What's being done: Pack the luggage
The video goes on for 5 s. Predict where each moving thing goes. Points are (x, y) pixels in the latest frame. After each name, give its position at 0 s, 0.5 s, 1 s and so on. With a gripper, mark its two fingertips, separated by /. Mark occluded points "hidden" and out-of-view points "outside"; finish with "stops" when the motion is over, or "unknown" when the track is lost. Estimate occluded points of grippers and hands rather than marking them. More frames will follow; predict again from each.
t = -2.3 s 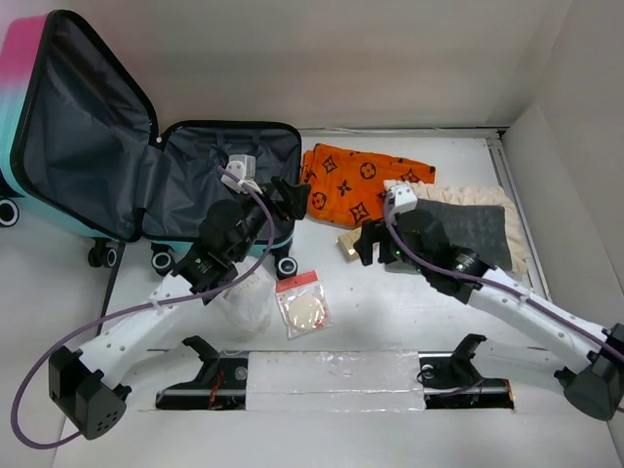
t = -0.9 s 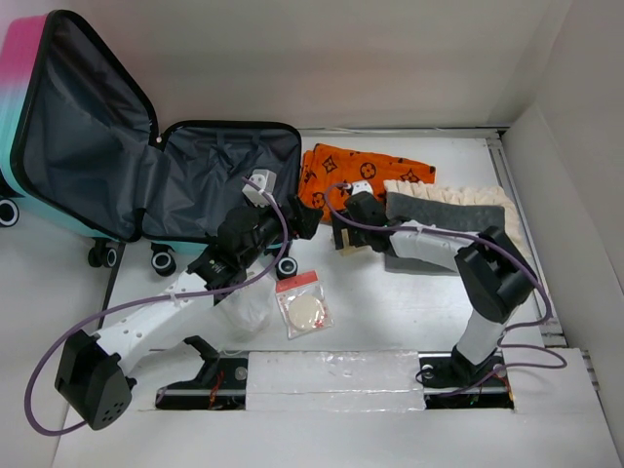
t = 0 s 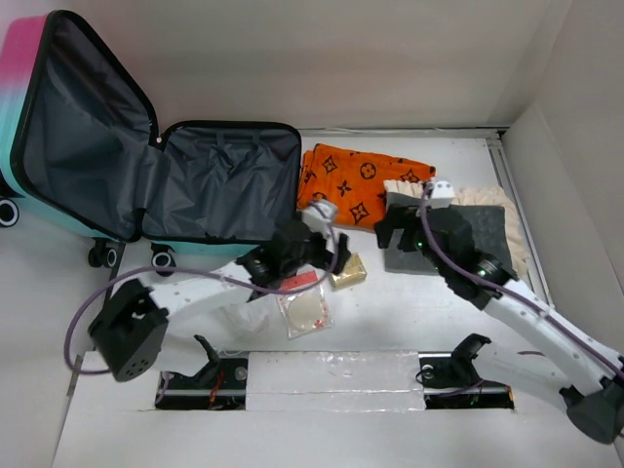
small gold box: (347, 271) (347, 271) (347, 271) hidden hidden hidden (235, 179) (235, 179) (235, 179) (231, 182) (229, 183)
clear packet with round puff: (303, 305) (303, 305) (303, 305) (303, 305) (303, 305) (303, 305) (303, 305) (307, 304) (293, 249) (258, 189) (252, 182)
robot's left gripper: (320, 236)/(351, 253) (342, 245)/(364, 271) (343, 250)/(363, 277) (341, 259)/(360, 286) (340, 243)/(355, 257) (220, 174)/(255, 158) (240, 194)/(273, 182) (248, 198)/(280, 189) (245, 193)/(276, 183) (187, 181)/(209, 170) (207, 177)/(232, 167)
robot's right gripper: (375, 224)/(408, 222) (395, 221)/(428, 223) (393, 223)/(427, 223) (391, 224)/(425, 224) (389, 225)/(423, 224) (363, 238)/(393, 232) (317, 298)/(340, 285) (314, 292)/(314, 292) (324, 252)/(324, 252) (266, 200)/(292, 191) (271, 320)/(289, 300)

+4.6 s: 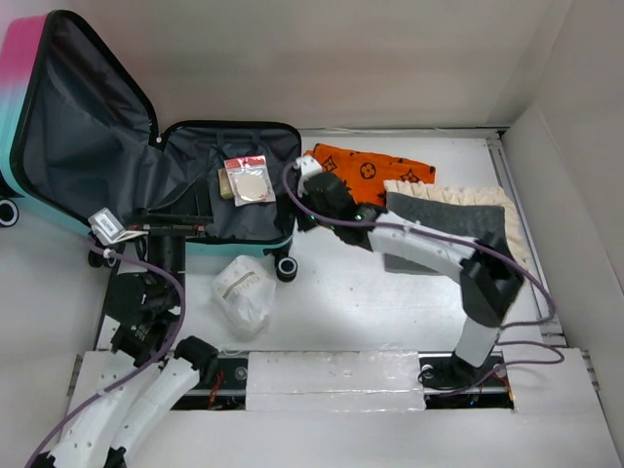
white drawstring pouch: (244, 295) (244, 295) (243, 295) (260, 284) (249, 179) (250, 156) stops
grey cloth with cream frill: (453, 229) (453, 229) (453, 229) (453, 229) (453, 229) (453, 229) (453, 229) (453, 230) (452, 232) (438, 196) (368, 133)
robot's left gripper: (185, 180)/(207, 170) (210, 177)/(235, 167) (215, 178)/(242, 167) (212, 178)/(238, 167) (199, 173)/(223, 161) (295, 185)/(322, 182) (367, 238)/(397, 245) (388, 237)/(414, 242) (406, 249)/(408, 249) (439, 207)/(441, 207) (361, 79)/(363, 79)
robot's right gripper: (275, 222)/(299, 211) (268, 322)/(288, 302) (252, 308)/(261, 299) (265, 293)/(265, 293) (233, 160)/(245, 153) (367, 141)/(395, 142) (414, 152)/(443, 155) (409, 163)/(438, 165) (410, 163)/(439, 163) (429, 154)/(460, 154) (436, 148)/(467, 149)

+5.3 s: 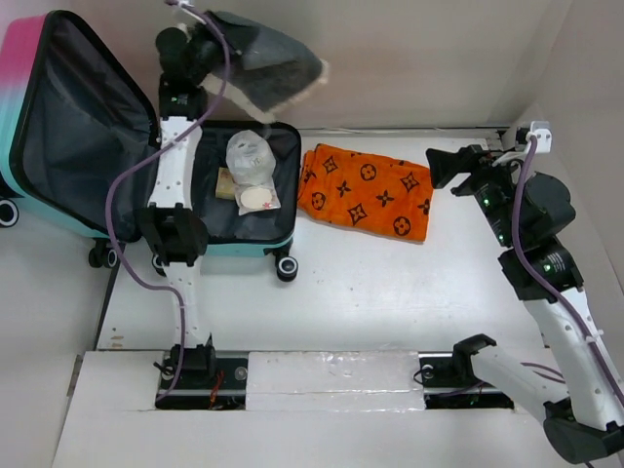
white drawstring pouch: (251, 157) (251, 159) (249, 168) stops
grey cloth with cream frill: (261, 64) (237, 125) (239, 151) (230, 158) (221, 165) (214, 174) (212, 182) stops
orange patterned towel: (366, 192) (366, 192) (366, 192) (366, 192) (366, 192) (366, 192) (366, 192) (366, 192) (370, 190) (378, 203) (380, 208)
robot's left gripper: (258, 28)/(259, 27) (231, 104)/(232, 103) (210, 167)/(212, 165) (189, 209)/(190, 207) (182, 215)/(185, 210) (166, 209)/(184, 178) (187, 203)/(208, 178) (326, 194)/(356, 184) (391, 216)/(418, 214) (402, 230)/(430, 233) (355, 203)/(383, 200)
robot's right gripper: (431, 148)/(461, 147) (422, 152)/(452, 148) (407, 167)/(434, 160) (397, 179)/(424, 171) (388, 184)/(413, 175) (387, 184)/(413, 175) (385, 183)/(411, 179) (401, 197)/(428, 197) (417, 192)/(445, 194) (414, 193)/(441, 194) (402, 194)/(429, 192)

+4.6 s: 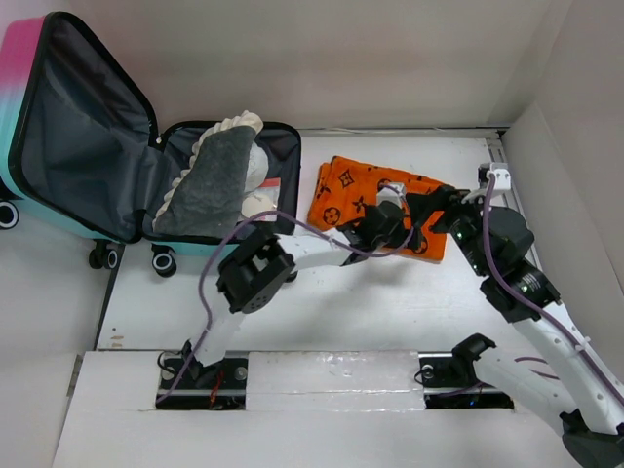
orange patterned towel: (380, 208) (380, 208) (380, 208) (380, 208) (382, 207) (386, 206) (373, 174) (275, 133) (243, 161) (225, 178) (226, 179)
robot's left gripper: (389, 231)/(422, 235) (337, 226)/(355, 223) (330, 228)/(348, 217) (326, 236)/(350, 218) (342, 220)/(354, 209) (348, 214)/(350, 213) (357, 127)/(360, 126) (243, 94)/(246, 93) (185, 166)/(187, 164) (165, 182)/(177, 167) (169, 153)/(191, 130)
robot's right gripper: (408, 192)/(435, 192) (402, 194)/(428, 192) (398, 195)/(425, 193) (397, 197)/(423, 193) (400, 198)/(426, 193) (404, 198)/(430, 192) (410, 198)/(435, 191) (406, 201)/(430, 192) (402, 205)/(426, 194) (374, 210)/(396, 200) (357, 216)/(378, 204)

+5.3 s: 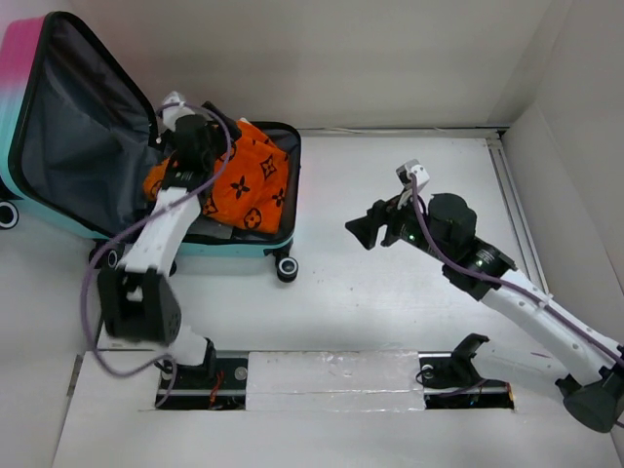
robot's left gripper: (210, 141)/(232, 123) (240, 153)/(259, 137) (191, 194)/(208, 167) (213, 165)/(238, 143) (161, 180)/(183, 159) (116, 226)/(143, 187) (181, 142)/(216, 110) (79, 253)/(103, 206) (68, 244)/(93, 202) (55, 222)/(79, 187) (47, 210)/(63, 185)
robot's right gripper: (346, 222)/(367, 211) (339, 222)/(360, 211) (331, 212)/(354, 200) (303, 197)/(316, 193) (257, 196)/(269, 182) (263, 245)/(272, 230) (316, 262)/(327, 245) (322, 271)/(332, 253) stops

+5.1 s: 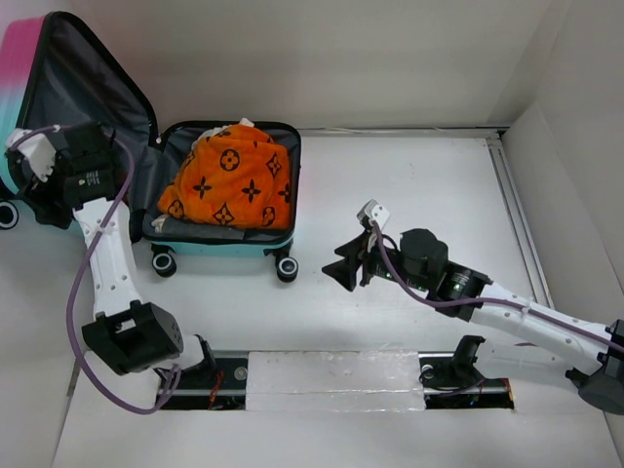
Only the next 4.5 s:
orange patterned towel: (231, 179) (231, 179) (238, 178) (244, 177) hidden hidden hidden hidden hidden hidden
pink and teal suitcase: (138, 153) (140, 150) (187, 151) (227, 159) (238, 173) (239, 175) (265, 175) (310, 174) (321, 172) (321, 172)
robot's left gripper: (40, 218)/(55, 194) (49, 202)/(51, 199) (167, 175)/(170, 173) (282, 209)/(323, 217) (189, 144)/(205, 133) (128, 158)/(137, 147) (147, 207)/(154, 197) (239, 219)/(247, 211) (244, 218)/(268, 199) (193, 124)/(209, 103)
robot's right gripper: (322, 267)/(334, 251) (320, 269)/(332, 252) (319, 269)/(331, 254) (340, 262)/(354, 247) (337, 235)/(338, 235) (333, 176)/(338, 175) (322, 192)/(328, 191) (403, 177)/(413, 178) (411, 118)/(428, 119) (413, 197)/(413, 197)

